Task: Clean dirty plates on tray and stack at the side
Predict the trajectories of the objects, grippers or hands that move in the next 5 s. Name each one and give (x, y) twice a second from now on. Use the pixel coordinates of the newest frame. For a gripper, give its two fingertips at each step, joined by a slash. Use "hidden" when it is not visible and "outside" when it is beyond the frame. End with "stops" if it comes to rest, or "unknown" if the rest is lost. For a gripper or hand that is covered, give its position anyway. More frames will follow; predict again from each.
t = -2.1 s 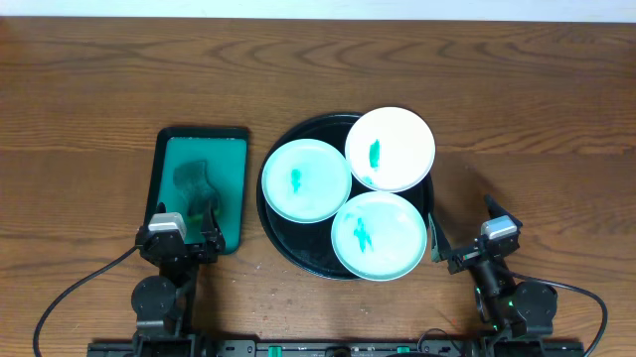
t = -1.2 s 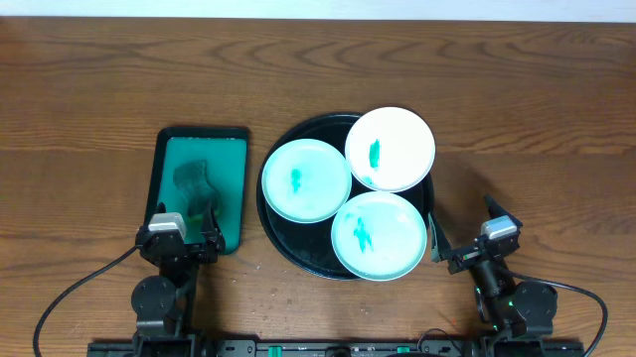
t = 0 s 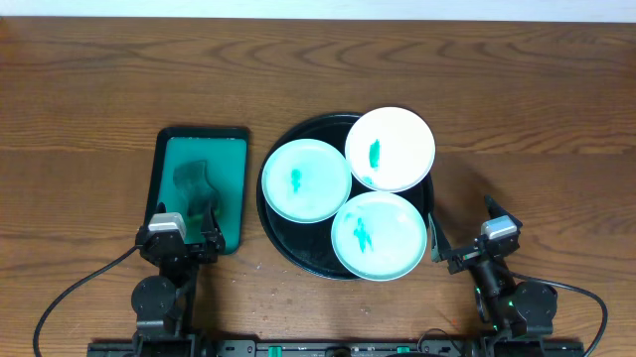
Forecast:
robot's left gripper: (168, 205)/(210, 203) (168, 205)/(210, 203) (191, 206)/(231, 208) (186, 190)/(227, 180) (190, 199)/(231, 186) stops
robot's right gripper: (432, 214)/(483, 198) (432, 214)/(483, 198) (432, 214)/(483, 198) (432, 214)/(483, 198) (432, 214)/(483, 198) (435, 212)/(487, 197) (429, 215)/(478, 195) (424, 154)/(470, 147) (386, 171)/(433, 171) (358, 158)/(405, 164) (333, 186)/(364, 188)

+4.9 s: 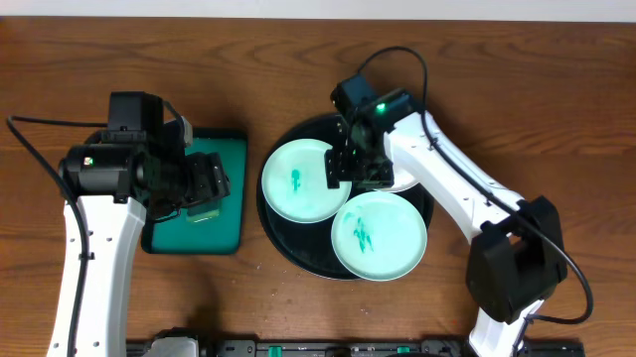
green sponge: (197, 188) (197, 188) (197, 188) (197, 188) (197, 189) (198, 191) (199, 191) (199, 190) (199, 190) (195, 172) (183, 130)
robot's left gripper: (190, 195)/(231, 182) (190, 195)/(231, 182) (190, 195)/(231, 183) (190, 195)/(230, 183) (185, 183)/(211, 174) (188, 195)/(208, 184) (199, 195)/(206, 191) (187, 181)/(211, 169) (192, 195)/(208, 188) (201, 188)/(203, 187) (185, 142)/(188, 142)
robot's right gripper: (331, 185)/(366, 185) (330, 183)/(355, 186) (333, 191)/(350, 192) (342, 188)/(342, 188) (343, 189)/(343, 189) (343, 191)/(343, 191) (344, 193)/(344, 193) stops

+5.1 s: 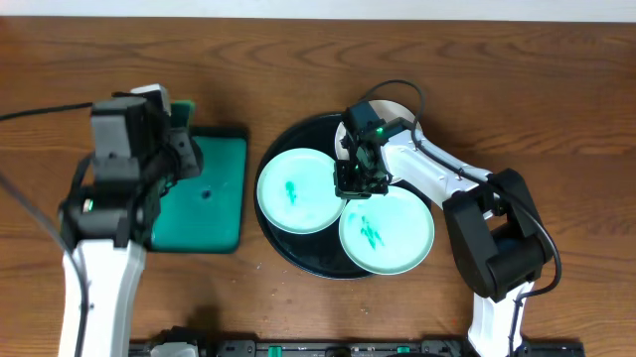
green sponge: (181, 121) (167, 114) (203, 178) (237, 183) (271, 188) (284, 191) (319, 196) (296, 185) (292, 196) (287, 208) (283, 213)
mint green plate: (301, 191) (301, 191) (301, 191) (302, 191) (302, 191) (302, 191) (302, 192) (302, 191) (301, 199) (300, 207) (299, 210)
white plate: (379, 143) (379, 143) (379, 143) (379, 143) (379, 143) (379, 143) (379, 143) (379, 143) (371, 142) (363, 141) (359, 142)
robot's left gripper: (180, 138)/(182, 138) (169, 134)/(171, 134) (199, 179)/(202, 178) (242, 180)/(244, 179) (281, 184)/(283, 184) (291, 194)/(293, 194) (329, 196)/(331, 195) (296, 186)/(298, 186) (258, 197)/(260, 197) (273, 213)/(276, 213) (306, 207)/(308, 207)
robot's right gripper: (344, 198)/(344, 198) (344, 198)/(344, 198) (344, 198)/(344, 198) (344, 198)/(344, 198) (344, 198)/(344, 198) (344, 199)/(344, 199) (344, 199)/(344, 199) (344, 201)/(344, 201) (342, 204)/(342, 204) (340, 210)/(340, 210) (342, 212)/(342, 212)

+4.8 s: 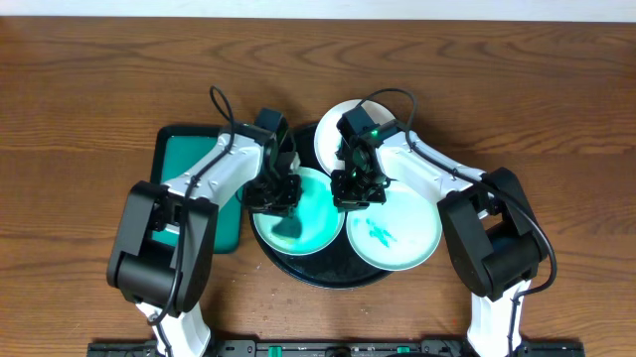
green sponge: (284, 214) (281, 211) (279, 208) (279, 201) (282, 188) (285, 175) (309, 182) (290, 182) (278, 177) (270, 174) (261, 171)
mint green plate: (394, 225) (394, 229) (394, 232) (393, 235) (391, 237) stops
white plate: (358, 141) (362, 143) (366, 145) (368, 146) stops
robot's left gripper: (293, 216)/(295, 216) (317, 194)/(319, 194) (281, 202)/(283, 202) (268, 196)/(270, 196) (267, 181)/(269, 181) (263, 155)/(265, 156) (307, 175)/(309, 175) (291, 179)/(293, 180) (277, 177)/(279, 178) (270, 176)/(272, 176) (259, 166)/(261, 166)

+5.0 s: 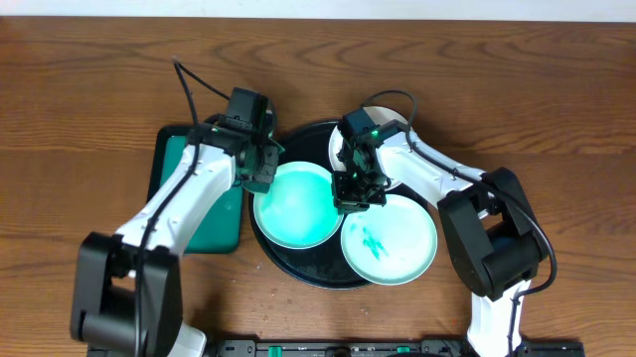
green sponge: (261, 171) (235, 184) (208, 197) (202, 200) stops
mint green plate: (298, 204) (298, 204) (298, 204) (298, 204) (303, 204) (325, 204) (319, 188) (328, 178) (334, 175) (336, 175) (329, 175)
robot's left gripper: (259, 166)/(261, 166) (220, 174)/(222, 174) (196, 192)/(199, 190) (184, 193)/(215, 181) (172, 192)/(213, 177) (172, 208)/(213, 193) (172, 218)/(214, 203) stops
robot's right gripper: (342, 213)/(342, 213) (342, 213)/(342, 213) (341, 213)/(341, 213) (341, 213)/(341, 213) (344, 207)/(344, 207) (374, 209)/(374, 209) (362, 199)/(362, 199) (380, 169)/(380, 169) (380, 164)/(380, 164) (378, 155)/(378, 155) (352, 155)/(352, 155)

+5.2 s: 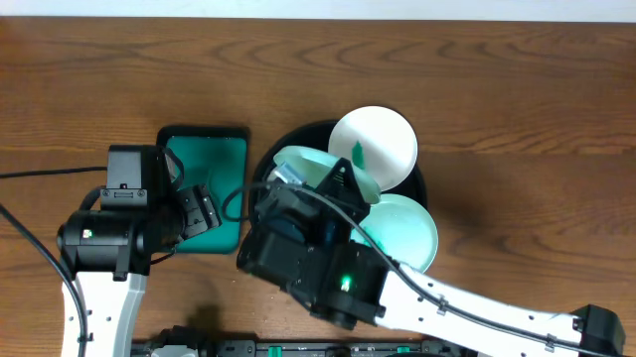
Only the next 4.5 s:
mint green plate: (326, 175) (326, 180) (328, 180) (324, 184) (319, 187) (334, 172) (413, 131) (480, 149) (534, 162) (532, 161)
robot's right gripper: (344, 161)/(344, 161) (335, 174)/(335, 174) (336, 174)/(336, 174) (336, 174)/(336, 174) (333, 176)/(333, 176) (363, 168)/(363, 168) (473, 134)/(473, 134) (563, 170)/(563, 170) (561, 180)/(569, 194) (537, 141)/(554, 159)

